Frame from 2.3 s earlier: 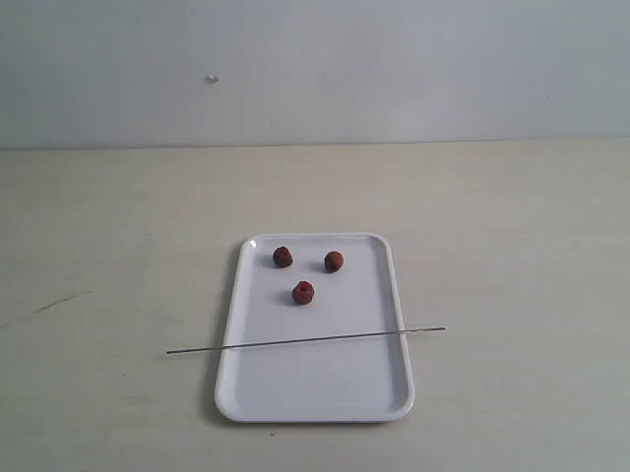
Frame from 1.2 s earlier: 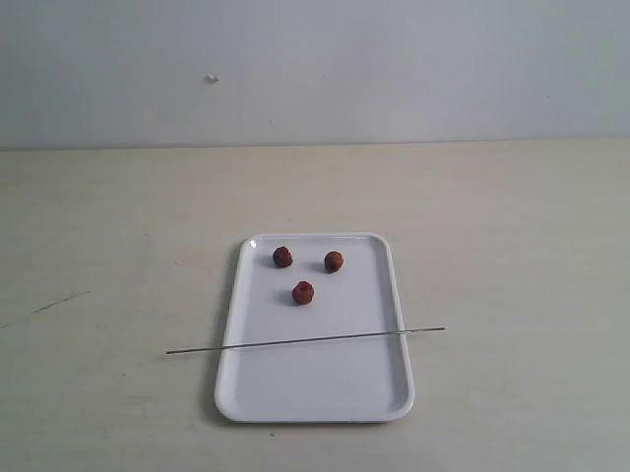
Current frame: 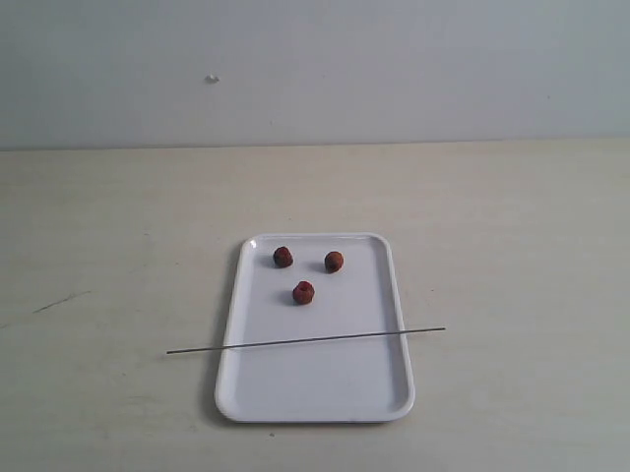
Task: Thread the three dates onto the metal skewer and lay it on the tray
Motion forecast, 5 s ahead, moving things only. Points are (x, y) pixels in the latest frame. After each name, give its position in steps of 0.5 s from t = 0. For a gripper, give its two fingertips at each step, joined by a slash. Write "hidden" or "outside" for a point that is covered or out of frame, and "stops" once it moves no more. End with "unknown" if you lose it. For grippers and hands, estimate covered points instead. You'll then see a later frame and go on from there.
robot's left gripper: outside (269, 73)/(269, 73) (216, 171)/(216, 172) (77, 118)/(77, 118) (258, 218)/(258, 219) (240, 292)/(242, 305) (271, 305)/(269, 341) (267, 323)/(264, 360) (263, 332)/(260, 366) (262, 334)/(260, 368) (264, 345)/(264, 347)

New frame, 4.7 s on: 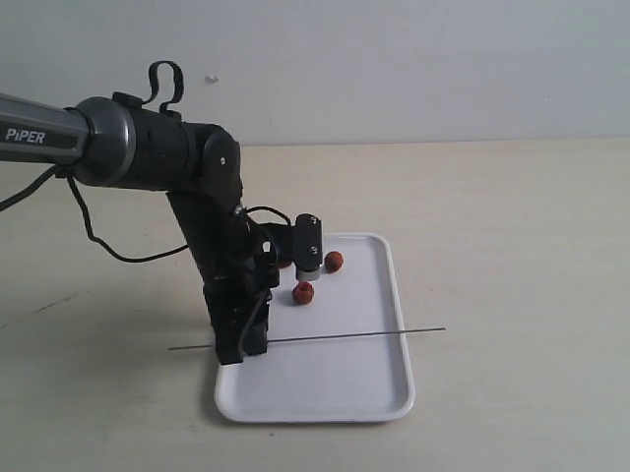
thin metal skewer: (307, 338) (310, 327) (287, 293) (241, 272) (194, 251) (168, 262) (148, 281) (144, 272) stops
robot's left gripper: (264, 335)/(262, 359) (264, 343)/(264, 345) (269, 279)/(269, 281) (191, 261)/(192, 263) (169, 269)/(171, 270) (149, 284)/(150, 285) (125, 302)/(126, 303) (119, 294)/(120, 295) stops
robot's right gripper: outside outside outside outside outside (552, 38)/(553, 38) (367, 191)/(370, 191) (322, 249)/(362, 255) (308, 257)/(349, 265) (314, 253)/(354, 262) (310, 267)/(350, 276)

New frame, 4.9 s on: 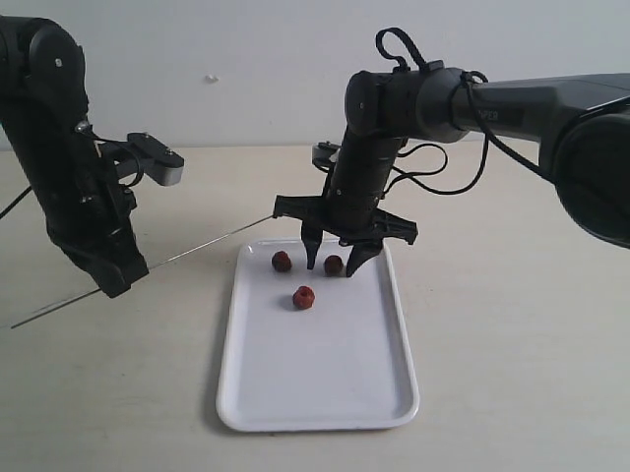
thin metal skewer: (144, 270) (144, 270) (156, 259) (217, 260) (226, 243) (236, 227) (239, 221) (240, 219) (238, 219) stops
reddish-brown date: (334, 265) (332, 265) (333, 252) hidden hidden hidden hidden hidden hidden hidden hidden
robot's left gripper: (120, 292)/(121, 293) (120, 292)/(121, 293) (132, 281)/(133, 282) (187, 286)/(188, 287) (201, 272)/(202, 273) (224, 253)/(225, 253) (225, 255)/(226, 255) (223, 251)/(225, 251) (222, 250)/(224, 250) (221, 251)/(223, 252) (220, 246)/(222, 247)
robot's right gripper: (310, 268)/(350, 276) (318, 269)/(343, 274) (324, 257)/(339, 259) (349, 201)/(363, 204) (353, 156)/(366, 160) (327, 128)/(338, 134) (321, 116)/(332, 123) stops

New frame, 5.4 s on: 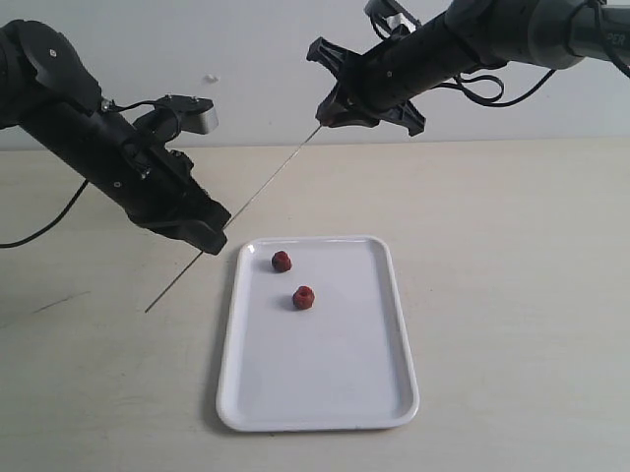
thin metal skewer: (233, 218) (233, 216) (232, 214) (233, 212) (240, 205) (247, 180) (249, 153) (242, 131) (239, 131) (223, 177) (152, 246)
reddish-brown date: hidden hidden hidden hidden hidden hidden hidden hidden hidden (238, 154) (179, 216)
robot's left gripper: (220, 247)/(221, 248) (220, 248)/(221, 248) (218, 245)/(219, 245) (216, 241)/(218, 241) (226, 239)/(227, 239) (232, 215)/(233, 215) (235, 200)/(237, 201) (238, 195)/(239, 196) (235, 183)/(236, 183) (209, 229)/(211, 229) (139, 283)/(141, 284)
robot's right gripper: (319, 114)/(329, 121) (316, 113)/(326, 120) (312, 107)/(322, 114) (310, 108)/(320, 115) (301, 102)/(312, 108) (285, 107)/(295, 113) (247, 120)/(258, 126) (234, 127)/(254, 136) (218, 132)/(260, 150) (278, 77)/(326, 87) (294, 184)/(340, 182)

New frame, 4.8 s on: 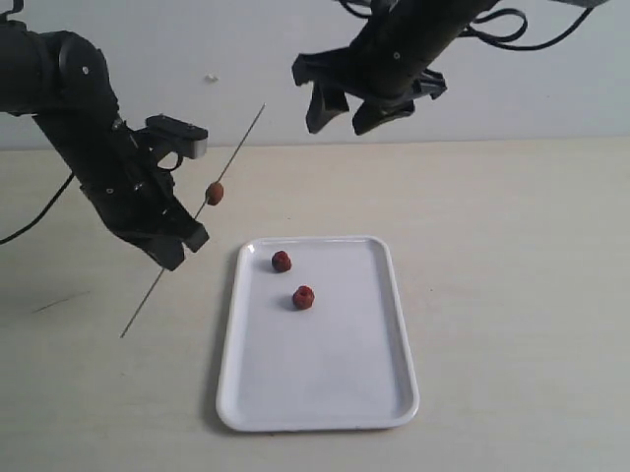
thin metal skewer: (194, 219) (130, 262) (126, 271) (125, 271) (125, 271) (125, 271) (132, 270) (159, 263) (211, 256) (222, 249) (226, 241)
reddish-brown date: (215, 194) (161, 231) (159, 239) (159, 239) (159, 239) (159, 239) (165, 237) (190, 232) (238, 227) (245, 221) (248, 213)
robot's left gripper: (178, 262)/(179, 263) (105, 305)/(107, 306) (103, 309)/(105, 310) (102, 308)/(104, 309) (101, 308)/(103, 309) (101, 308)/(103, 309) (104, 305)/(106, 306) (137, 303)/(138, 304) (191, 302)/(192, 303) (204, 300)/(205, 301) (209, 288)/(210, 289)
robot's right gripper: (306, 120)/(354, 124) (268, 254)/(312, 244) (266, 252)/(308, 239) (258, 265)/(299, 250) (268, 266)/(309, 249) (274, 268)/(291, 262) (273, 256)/(287, 251) (310, 182)/(325, 183) (315, 130)/(329, 136) (297, 108)/(309, 116) (286, 101)/(298, 109)

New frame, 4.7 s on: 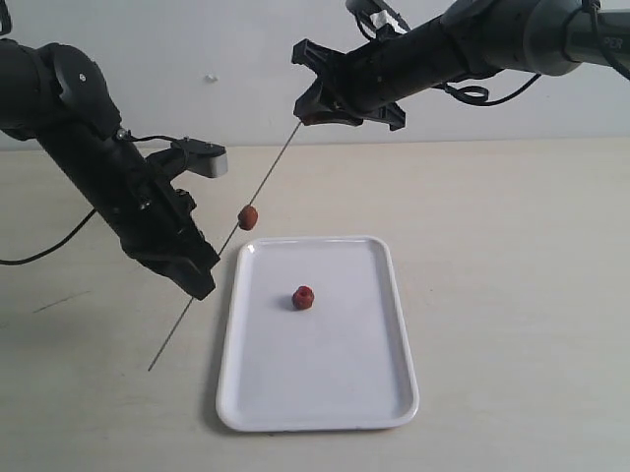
thin metal skewer: (224, 245) (226, 239) (226, 238) (225, 238) (224, 238) (224, 237) (224, 237) (224, 237) (223, 237) (228, 226) (233, 209)
reddish-brown date: (247, 217) (248, 210) (247, 211) (246, 211) (245, 211) (244, 210) (244, 211) (244, 211) (244, 211) (246, 202) (247, 187)
robot's left gripper: (206, 294)/(208, 295) (209, 287)/(210, 288) (209, 282)/(210, 282) (207, 287)/(208, 288) (207, 286)/(209, 286) (206, 285)/(208, 286) (206, 285)/(208, 286) (207, 285)/(208, 285) (206, 285)/(208, 285) (207, 283)/(209, 284) (222, 259)/(223, 259)
robot's right gripper: (296, 109)/(308, 117) (285, 100)/(297, 109) (285, 100)/(296, 109) (285, 100)/(296, 108) (280, 101)/(290, 109) (280, 98)/(290, 106) (292, 100)/(302, 107) (288, 97)/(298, 104) (284, 105)/(294, 112) (281, 109)/(291, 116) (258, 114)/(269, 120)

